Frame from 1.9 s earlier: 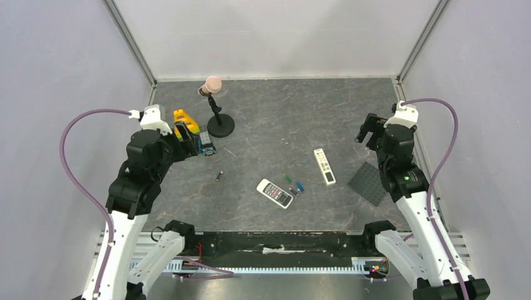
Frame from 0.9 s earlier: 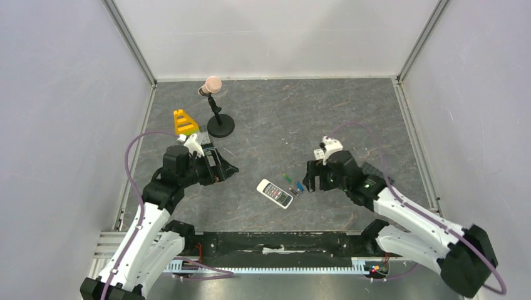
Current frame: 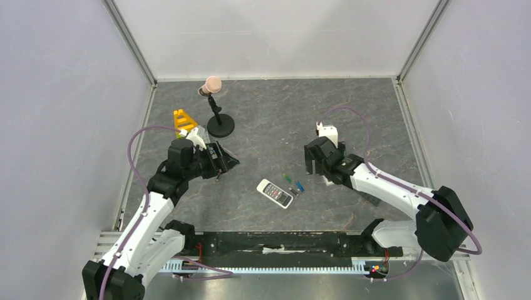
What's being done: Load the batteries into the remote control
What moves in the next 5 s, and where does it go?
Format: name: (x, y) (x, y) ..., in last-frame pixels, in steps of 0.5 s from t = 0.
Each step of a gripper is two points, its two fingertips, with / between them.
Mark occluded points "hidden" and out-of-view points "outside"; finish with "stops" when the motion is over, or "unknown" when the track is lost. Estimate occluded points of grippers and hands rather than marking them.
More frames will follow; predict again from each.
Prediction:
slim white remote control: (324, 167) (324, 167) (322, 167) (301, 161) (279, 168) (269, 168) (263, 163) (259, 158) (254, 161) (253, 164) (258, 167)
left gripper: (240, 162)/(228, 171) (241, 162)/(228, 171) (240, 159)/(228, 168) (255, 152)/(244, 160) (268, 152)/(259, 158) (271, 155)/(264, 160) (267, 151)/(259, 157) (262, 145)/(252, 153) (259, 149)/(248, 163) (256, 151)/(243, 166) (252, 146)/(239, 157)
right gripper: (309, 173)/(326, 176) (316, 181)/(333, 179) (319, 182)/(332, 180) (304, 179)/(313, 180) (287, 185)/(293, 188) (278, 187)/(283, 191) (271, 182)/(277, 187) (265, 177)/(271, 182) (258, 178)/(267, 183) (255, 178)/(266, 183) (263, 176)/(270, 181)

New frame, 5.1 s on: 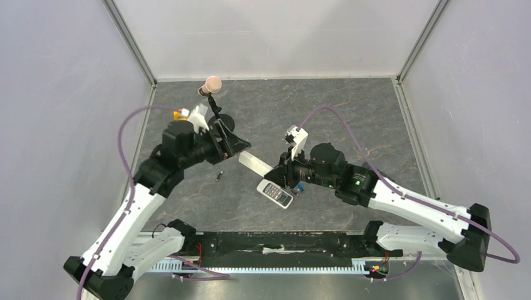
slim white remote control: (260, 167) (267, 176) (256, 177) (253, 178) (252, 178) (253, 175) (259, 155) (256, 147) stops
left gripper: (251, 144)/(238, 154) (256, 161)/(250, 167) (260, 168)/(260, 176) (259, 172)/(257, 181) (257, 176)/(256, 183) (256, 170)/(255, 179) (260, 155)/(260, 160) (256, 147)/(258, 153) stops
right gripper: (265, 176)/(271, 181) (280, 176)/(279, 184) (271, 172)/(271, 180) (271, 171)/(270, 179) (271, 171)/(270, 179) (274, 159)/(271, 182) (285, 139)/(271, 170) (275, 138)/(270, 149) (267, 137)/(265, 140) (260, 135)/(259, 138) (260, 136)/(256, 140)

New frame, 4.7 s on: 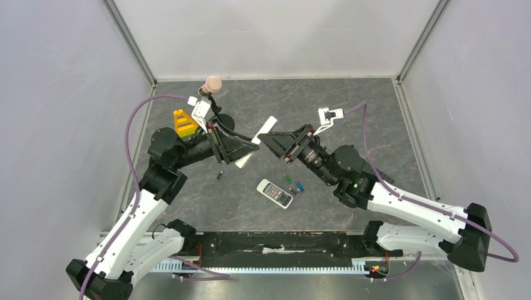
slim white remote control: (256, 143) (256, 148) (254, 153) (255, 152) (255, 150) (253, 147) (251, 142) (252, 141) (249, 143) (245, 146) (244, 149)
left gripper: (257, 143)/(260, 148) (257, 145)/(259, 150) (256, 142)/(256, 148) (254, 138)/(252, 144) (251, 137)/(250, 143) (248, 137)/(247, 143) (242, 133)/(240, 138) (242, 132)/(241, 137) (245, 134)/(244, 139) (248, 139)/(247, 144) (248, 142)/(247, 147)
right gripper: (259, 134)/(257, 137) (261, 138)/(255, 144) (256, 142)/(249, 152) (253, 144)/(247, 153) (258, 146)/(250, 155) (267, 148)/(253, 160) (267, 151)/(258, 158) (262, 148)/(256, 151) (256, 148)/(250, 152) (252, 151)/(246, 155) (253, 152)/(248, 156)

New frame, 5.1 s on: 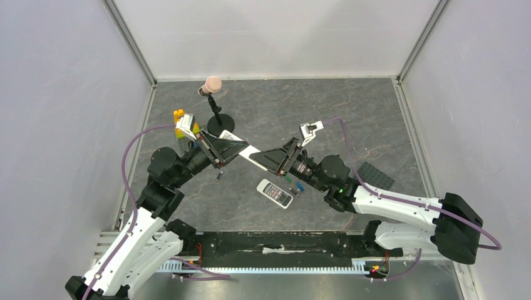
slim white remote control: (244, 150) (247, 157) (243, 161) (241, 158) (237, 151) (238, 154) (239, 162) (245, 166) (253, 171) (255, 181) (255, 180)
white battery cover: (256, 159) (259, 166) (260, 169) (260, 165) (265, 156) (273, 149) (304, 155) (318, 176) (318, 176) hidden hidden
left gripper: (248, 143)/(246, 148) (251, 149)/(248, 154) (246, 153)/(243, 157) (243, 150)/(240, 154) (238, 144)/(236, 149) (240, 147)/(237, 152) (241, 156)/(238, 161) (247, 160)/(244, 166) (257, 165)/(253, 170) (260, 176)/(257, 181) (260, 176)/(257, 181)
right gripper: (254, 152)/(249, 157) (257, 159)/(252, 163) (258, 164)/(253, 169) (260, 161)/(255, 165) (264, 155)/(260, 158) (273, 147)/(269, 150) (302, 152)/(299, 155) (315, 170)/(314, 174) (311, 171)/(321, 178) (296, 178)/(303, 183) (285, 178)/(293, 183)

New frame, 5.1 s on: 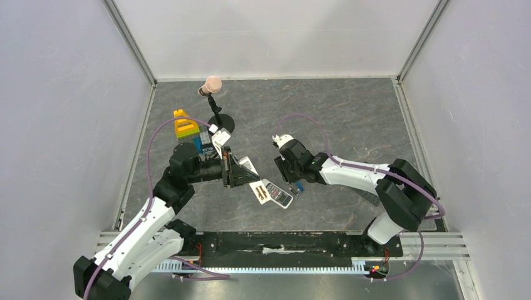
slim white remote control: (255, 180) (255, 180) (255, 180) (255, 180) (255, 180) (253, 179) (254, 175) (253, 166) stops
small dark battery: (294, 191) (294, 191) hidden hidden (279, 172) (274, 193) (270, 191) (262, 179) stops
left gripper: (260, 176)/(257, 181) (260, 176)/(257, 180) (260, 176)/(257, 180) (260, 176)/(257, 180) (260, 176)/(257, 180) (259, 176)/(257, 180) (260, 173)/(257, 177) (261, 163)/(258, 168) stops
right gripper: (284, 178)/(291, 183) (289, 185)/(295, 188) (292, 191)/(296, 195) (291, 191)/(295, 195) (279, 171)/(278, 174) (275, 190)/(274, 194) (270, 189)/(269, 194) (261, 178)/(260, 183) (261, 176)/(261, 180) stops

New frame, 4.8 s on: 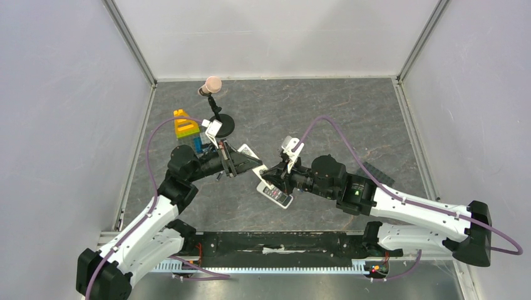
left gripper: (262, 161)/(259, 166) (262, 161)/(259, 166) (262, 161)/(259, 166) (262, 161)/(259, 166) (260, 157)/(257, 162) (258, 154)/(255, 159) (258, 153)/(255, 158) (256, 152)/(253, 157) (257, 152)/(253, 157) (253, 154)/(250, 159) (252, 158)/(248, 163)
right gripper: (262, 172)/(262, 177) (263, 172)/(263, 177) (264, 173)/(262, 180) (268, 171)/(262, 183) (269, 167)/(262, 177) (260, 167)/(257, 170) (257, 164)/(254, 168) (258, 162)/(255, 165) (260, 163)/(258, 166) (282, 163)/(292, 176) (291, 167)/(299, 191)

